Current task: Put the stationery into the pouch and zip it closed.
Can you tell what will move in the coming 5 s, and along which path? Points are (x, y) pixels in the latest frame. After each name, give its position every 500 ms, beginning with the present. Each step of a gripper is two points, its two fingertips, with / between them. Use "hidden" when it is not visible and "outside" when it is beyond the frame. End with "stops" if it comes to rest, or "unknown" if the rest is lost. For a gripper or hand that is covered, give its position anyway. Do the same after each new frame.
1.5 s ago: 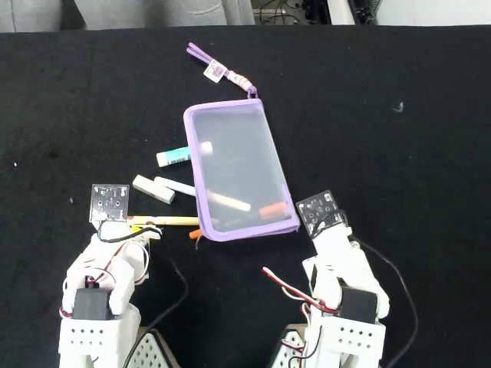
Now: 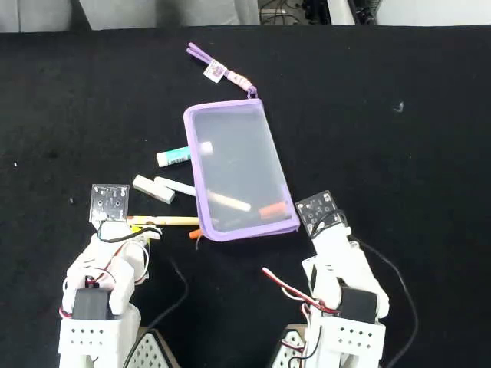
translucent purple zipper pouch: (239, 169) (239, 169) (239, 169) (239, 169) (239, 169) (243, 171) (253, 176) (280, 186) (308, 187) (339, 198) (371, 211)
green and white glue stick: (185, 154) (185, 154) (185, 154) (185, 154) (185, 154) (185, 155) (186, 157) (190, 166) stops
right gripper: (316, 244)/(324, 241) (314, 219)/(322, 215) (311, 195)/(321, 190) (308, 170)/(319, 164) (259, 114)/(276, 105) (243, 105)/(262, 96) (243, 118)/(262, 109) (257, 129)/(268, 123) (272, 119)/(280, 115) (289, 129)/(297, 124) (307, 144)/(315, 139)

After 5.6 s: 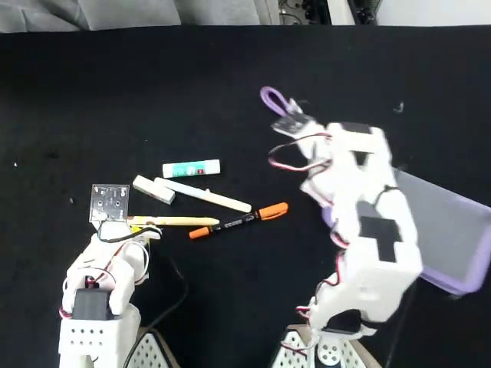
translucent purple zipper pouch: (410, 228) (426, 233) (441, 238) (443, 232) (436, 219) (420, 199) (370, 155) (335, 156) (303, 168) (271, 181) (265, 182)
right gripper: (329, 162)/(337, 157) (341, 162)/(349, 157) (353, 162)/(360, 157) (360, 149)/(367, 145) (363, 129)/(371, 124) (358, 102)/(366, 98) (321, 53)/(329, 49) (289, 87)/(297, 81) (260, 140)/(267, 134) (230, 194)/(236, 187) (230, 212)/(236, 205)

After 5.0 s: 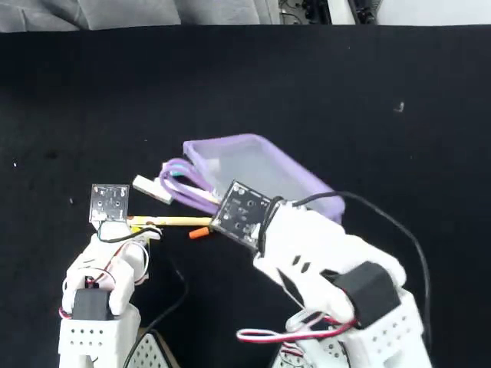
translucent purple zipper pouch: (265, 182) (253, 160) (240, 153) (241, 152) (243, 150) (244, 151) (243, 152) (244, 151) stops
left gripper: (124, 225)/(132, 226) (124, 225)/(132, 226) (124, 225)/(132, 226) (143, 218)/(150, 220) (181, 207)/(188, 211) (190, 222)/(201, 230) (205, 222)/(215, 233) (203, 214)/(214, 228) (200, 207)/(213, 223) (198, 200)/(213, 217) (196, 195)/(214, 211)
right gripper: (230, 212)/(236, 205) (220, 195)/(226, 188) (196, 193)/(202, 186) (196, 194)/(203, 185) (196, 195)/(205, 183) (197, 195)/(207, 182) (197, 197)/(207, 185) (198, 196)/(207, 184) stops

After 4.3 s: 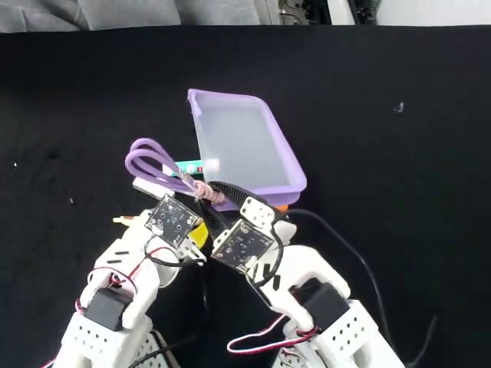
translucent purple zipper pouch: (245, 149) (246, 148) (247, 147) (248, 146) (248, 147) (245, 143) (244, 143) (244, 142) (245, 138) (247, 133) (244, 130)
left gripper: (199, 202)/(213, 220) (197, 197)/(214, 214) (195, 191)/(215, 207) (193, 186)/(216, 201) (205, 191)/(227, 201) (195, 186)/(219, 200) (191, 187)/(216, 201) (191, 186)/(215, 200) (194, 183)/(213, 196) (196, 179)/(210, 192) (194, 173)/(205, 183)
right gripper: (199, 195)/(209, 182) (200, 195)/(209, 182) (201, 194)/(210, 181) (202, 194)/(211, 181) (202, 194)/(211, 181) (203, 195)/(212, 182) (204, 197)/(213, 184) (204, 199)/(213, 186) (204, 199)/(214, 186) (205, 199)/(214, 187) (210, 197)/(219, 184)

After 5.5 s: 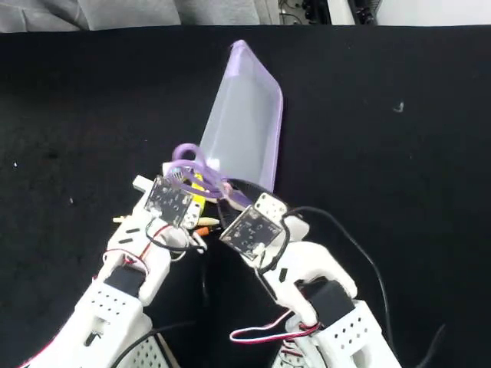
translucent purple zipper pouch: (240, 126) (229, 129) (219, 132) (219, 130) (206, 133) (203, 133) (202, 133) (200, 132) stops
left gripper: (189, 166)/(199, 170) (176, 156)/(182, 159) (160, 155)/(167, 159) (159, 155)/(167, 159) (142, 158)/(150, 158) (139, 157)/(147, 157) (138, 157)/(146, 157) (135, 157)/(143, 157) stops
right gripper: (219, 194)/(227, 180) (225, 199)/(233, 183) (232, 198)/(236, 192) (214, 207)/(220, 203) (196, 224)/(203, 215) (181, 229)/(194, 207) (178, 226)/(191, 204) (169, 218)/(184, 198) (164, 210)/(180, 192) (163, 209)/(179, 192) (161, 204)/(174, 192)

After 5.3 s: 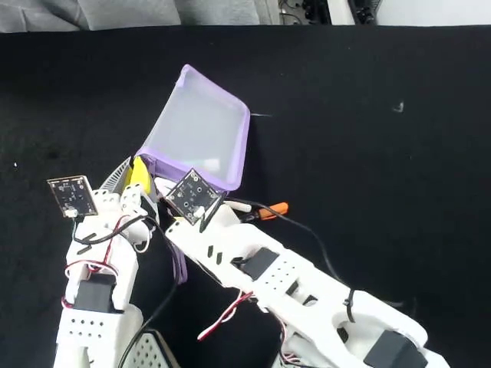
translucent purple zipper pouch: (196, 131) (196, 131) (197, 132) (198, 134) (199, 134) (203, 132) (210, 131) (203, 128) (181, 123) stops
left gripper: (130, 156)/(138, 156) (130, 156)/(137, 156) (134, 156)/(142, 156) (137, 155)/(145, 155) (139, 153)/(147, 154) (148, 153)/(155, 154) (160, 154)/(166, 155) (150, 152)/(157, 152) (91, 153)/(99, 151) (5, 175)/(10, 171) (0, 185)/(0, 180)
right gripper: (159, 202)/(171, 192) (160, 205)/(169, 195) (163, 206)/(172, 195) (165, 206)/(174, 195) (164, 204)/(175, 195) (170, 208)/(180, 194) (178, 209)/(188, 187) (184, 194)/(209, 171) (178, 199)/(202, 179) (159, 209)/(183, 188) (159, 205)/(179, 185)

